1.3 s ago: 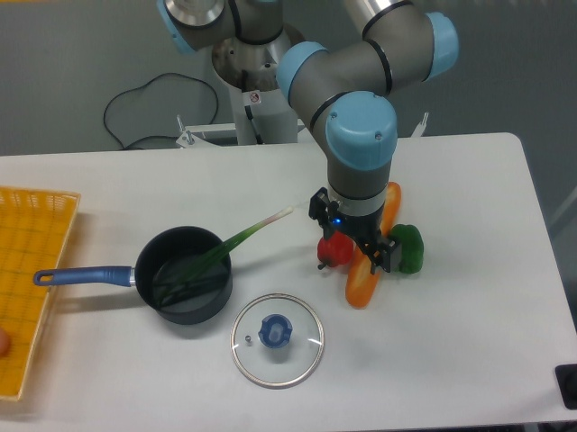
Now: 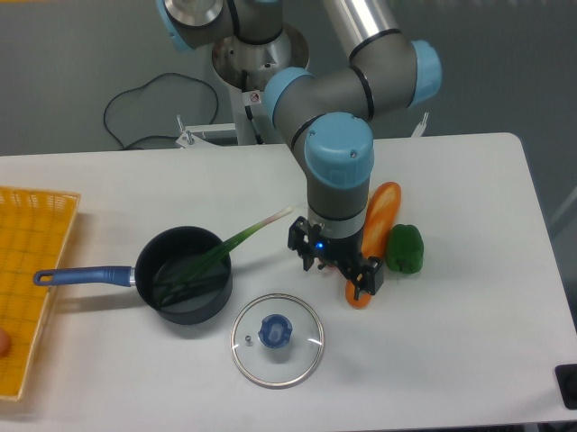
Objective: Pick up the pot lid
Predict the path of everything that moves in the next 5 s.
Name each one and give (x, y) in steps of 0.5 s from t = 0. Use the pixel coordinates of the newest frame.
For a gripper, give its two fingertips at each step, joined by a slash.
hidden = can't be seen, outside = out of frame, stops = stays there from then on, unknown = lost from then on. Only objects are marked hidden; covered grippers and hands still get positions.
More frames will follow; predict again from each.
gripper: (358, 295)/(311, 270) (348, 304)/(300, 282) (328, 314)/(280, 298) (307, 319)/(261, 301) (302, 325)/(256, 309) (304, 334)/(258, 319) (303, 336)/(257, 322) (301, 337)/(256, 323) (299, 337)/(258, 324) (296, 341)/(256, 329) (294, 340)/(258, 330)

